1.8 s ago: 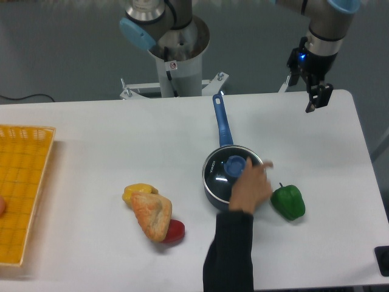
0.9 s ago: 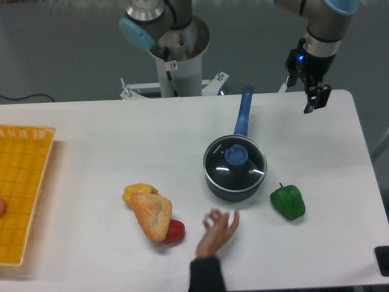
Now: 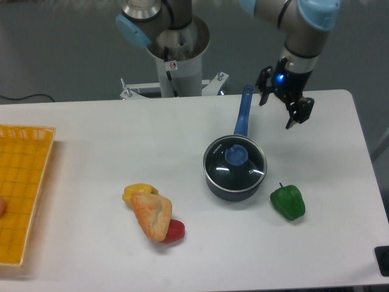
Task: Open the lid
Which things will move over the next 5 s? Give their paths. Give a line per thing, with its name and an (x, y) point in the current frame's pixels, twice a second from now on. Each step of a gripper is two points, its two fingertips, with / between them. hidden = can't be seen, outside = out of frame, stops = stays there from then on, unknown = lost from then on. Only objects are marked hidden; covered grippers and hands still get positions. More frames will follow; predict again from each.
gripper: (289, 125)/(264, 104) (262, 151)/(235, 131) (241, 171)/(220, 147) (238, 173)/(218, 149) (245, 169)/(226, 144) (246, 168)/(227, 143) (245, 167)/(227, 144) (243, 168)/(225, 145) (243, 167)/(227, 146) (240, 164)/(231, 152) (243, 164)/(234, 153)

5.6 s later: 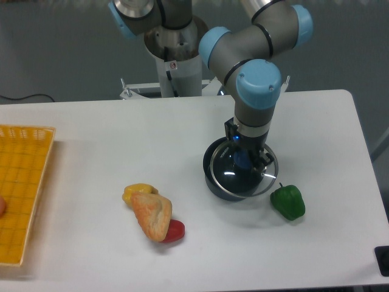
glass lid with blue knob: (244, 168) (243, 182) (241, 198) (236, 213) (237, 221) (238, 224) (239, 230) (237, 236) (231, 237) (229, 238) (227, 239)
gripper: (251, 167)/(240, 156) (253, 182)/(239, 172) (249, 193)/(234, 184) (246, 211)/(229, 204) (246, 217)/(229, 213) (247, 217)/(230, 214) (248, 222)/(232, 221) (247, 229)/(230, 228) (240, 230)/(224, 229) (237, 232)/(221, 230) (235, 232)/(219, 231)

